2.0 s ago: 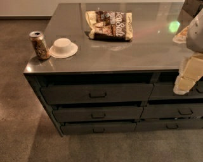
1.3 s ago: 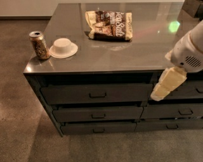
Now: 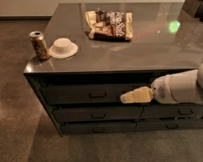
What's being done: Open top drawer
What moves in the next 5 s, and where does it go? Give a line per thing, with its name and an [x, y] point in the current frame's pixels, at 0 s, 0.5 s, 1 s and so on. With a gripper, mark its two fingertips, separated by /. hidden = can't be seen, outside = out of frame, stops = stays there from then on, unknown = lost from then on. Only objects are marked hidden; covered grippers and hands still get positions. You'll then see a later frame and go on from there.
robot gripper: [122, 100]/[122, 97] [121, 97]/[122, 95] [122, 96]/[123, 93] [123, 92]/[124, 90] [128, 88]/[127, 84] [124, 88]/[124, 85] [122, 88]/[122, 85] [121, 83]/[120, 80] [118, 82]/[118, 79] [116, 82]/[116, 79] [114, 82]/[114, 79]

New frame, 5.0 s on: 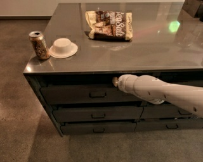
robot gripper: [114, 82]/[114, 79] [115, 83]/[115, 80] [115, 84]/[115, 81] [115, 84]/[115, 81] [115, 84]/[115, 81] [116, 84]/[116, 81] [116, 84]/[116, 81] [117, 84]/[117, 81] [117, 85]/[117, 82] [117, 89]/[117, 87] [117, 91]/[117, 89]

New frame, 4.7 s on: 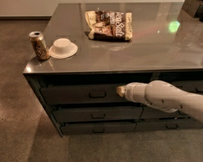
robot gripper: [117, 90]/[117, 88] [117, 91]/[117, 88] [116, 88]/[116, 85] [112, 85]/[112, 83] [109, 84]/[109, 82] [105, 83]/[105, 80] [101, 82]/[101, 79] [100, 82]/[101, 80] [100, 84]/[100, 81] stops

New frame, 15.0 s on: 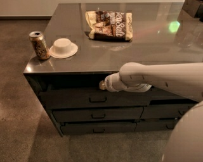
dark gray drawer: [97, 96] [97, 96] [97, 97] [97, 97] [97, 98] [97, 98] [97, 98] [97, 99] [97, 99] [97, 100] [98, 103]
robot gripper: [100, 86]/[100, 84] [100, 87]/[100, 84] [100, 87]/[100, 85] [101, 88]/[101, 86] [101, 90]/[101, 87] [102, 90]/[101, 87] [102, 90]/[102, 88] [102, 91]/[102, 88] [102, 92]/[102, 89] [100, 94]/[99, 91] [93, 98]/[92, 96]

